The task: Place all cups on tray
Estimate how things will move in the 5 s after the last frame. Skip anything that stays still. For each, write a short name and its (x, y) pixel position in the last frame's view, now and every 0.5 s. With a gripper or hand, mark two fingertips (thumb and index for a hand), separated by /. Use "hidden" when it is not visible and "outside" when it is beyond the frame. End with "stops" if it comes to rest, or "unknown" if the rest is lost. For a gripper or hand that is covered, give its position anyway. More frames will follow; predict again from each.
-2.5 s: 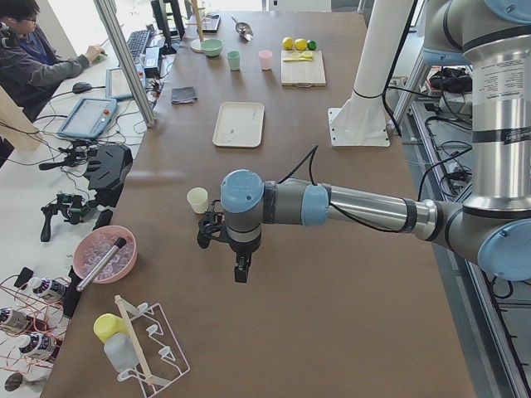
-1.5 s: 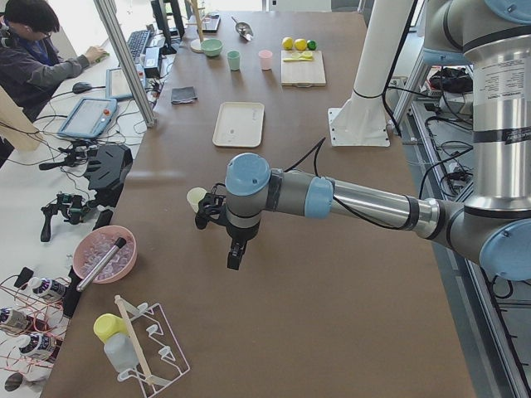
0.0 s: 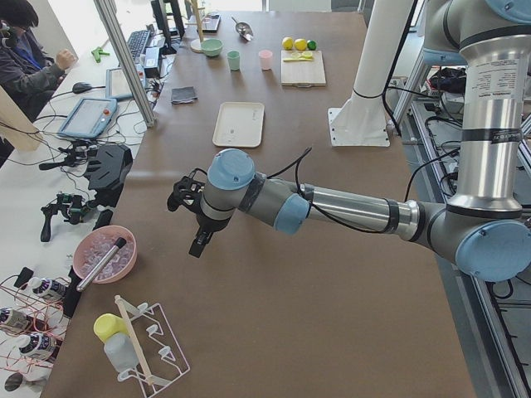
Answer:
cream cup: hidden hidden (197, 200) (197, 200) (197, 199) (197, 195) (200, 184) (214, 151) (224, 130) stops
hand on the left: (70, 53)/(76, 57) (56, 71)/(61, 75) (44, 87)/(48, 91) (46, 87)/(51, 91) stops
hand on the right: outside outside (46, 78)/(47, 86) (54, 75)/(56, 82) (59, 73)/(63, 79) (53, 77)/(58, 83) (49, 80)/(55, 87) stops
robot's left gripper: (195, 251)/(210, 225) (186, 232)/(201, 209) (182, 213)/(194, 191) (183, 211)/(194, 192) (189, 212)/(197, 196) (191, 213)/(197, 202) (191, 190)/(191, 189) (207, 150)/(207, 149) (219, 133)/(219, 133) (220, 132)/(221, 130) (210, 135)/(215, 120)
robot's right gripper: outside (254, 7)/(255, 1) (248, 25)/(250, 18) (248, 29)/(250, 22) (248, 29)/(250, 22) (248, 29)/(250, 22) (249, 29)/(250, 22) (249, 29)/(250, 22) (249, 29)/(250, 22) (249, 29)/(251, 22) (251, 34)/(253, 27)

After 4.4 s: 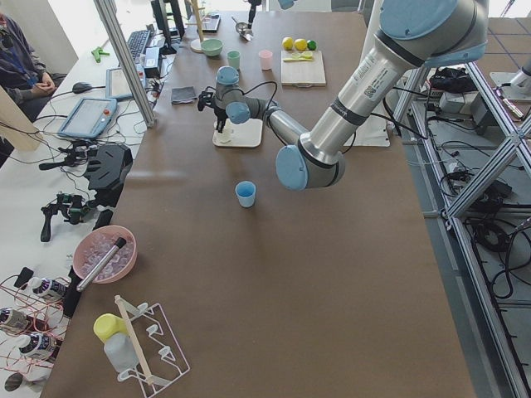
pink cup: (265, 60) (265, 60) (265, 60) (265, 60) (265, 60) (262, 65) (257, 74) (253, 85) (251, 103) stops
robot's left gripper: (220, 132)/(220, 131) (214, 132)/(217, 121) (199, 147)/(207, 130) (196, 151)/(205, 135) (195, 152)/(204, 136) (196, 152)/(204, 135) (188, 163)/(199, 145) (185, 179)/(197, 161) (186, 181)/(198, 163) (190, 184)/(201, 165) (217, 201)/(226, 181)
robot's right gripper: (249, 29)/(251, 22) (251, 32)/(253, 25) (256, 41)/(258, 34) (263, 51)/(264, 43) (265, 57)/(265, 51) (263, 57)/(263, 57) (254, 64)/(255, 64) (255, 83)/(255, 82) (253, 99)/(254, 98) (248, 97)/(253, 91) (236, 69)/(242, 61)

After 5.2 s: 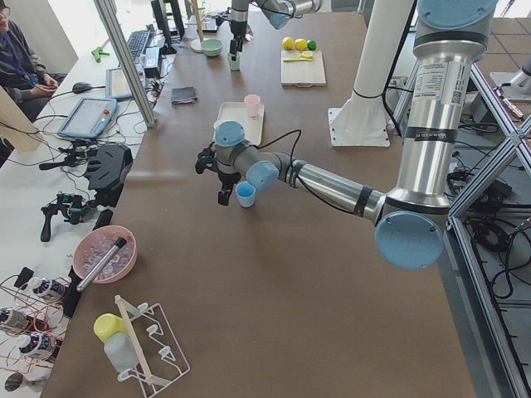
blue cup: (246, 194) (246, 194) (246, 194) (246, 190) (248, 162) (251, 136) (251, 133) (251, 129) (251, 129) (251, 129) hidden
robot's left gripper: (230, 204)/(238, 184) (244, 208)/(250, 190) (243, 213)/(247, 200) (242, 197)/(242, 196) (239, 166)/(239, 166) (251, 138)/(251, 138) (251, 133)/(251, 133) (248, 135)/(249, 130) (228, 137)/(232, 122) (211, 157)/(220, 141) (210, 162)/(219, 145)
robot's right gripper: (232, 56)/(237, 48) (232, 36)/(234, 27) (233, 33)/(235, 25) (235, 33)/(236, 25) (238, 33)/(239, 25) (237, 37)/(238, 28) (236, 37)/(237, 28) (236, 37)/(237, 29) (237, 42)/(238, 33) (237, 49)/(237, 41) (234, 56)/(235, 49)

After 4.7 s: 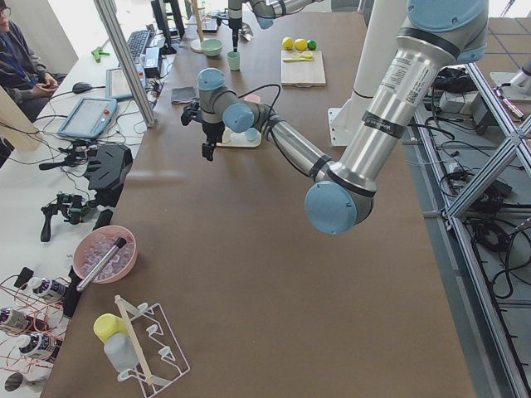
green cup: (234, 61) (234, 61) (235, 63) (234, 78) (232, 92) (231, 105) stops
robot's left gripper: (210, 160)/(219, 144) (209, 162)/(218, 146) (193, 177)/(205, 160) (169, 207)/(186, 188) (170, 218)/(188, 198) (173, 220)/(190, 199) (177, 228)/(193, 207) (197, 272)/(211, 248) (212, 297)/(224, 268) (229, 295)/(238, 263) (232, 296)/(242, 265)
robot's right gripper: (235, 52)/(235, 44) (235, 58)/(235, 51) (235, 59)/(235, 58) (230, 70)/(230, 70) (232, 90)/(232, 90) (234, 97)/(235, 95) (225, 92)/(232, 84) (217, 71)/(223, 62) (219, 41)/(222, 32) (237, 19)/(237, 11) (260, 15)/(261, 7)

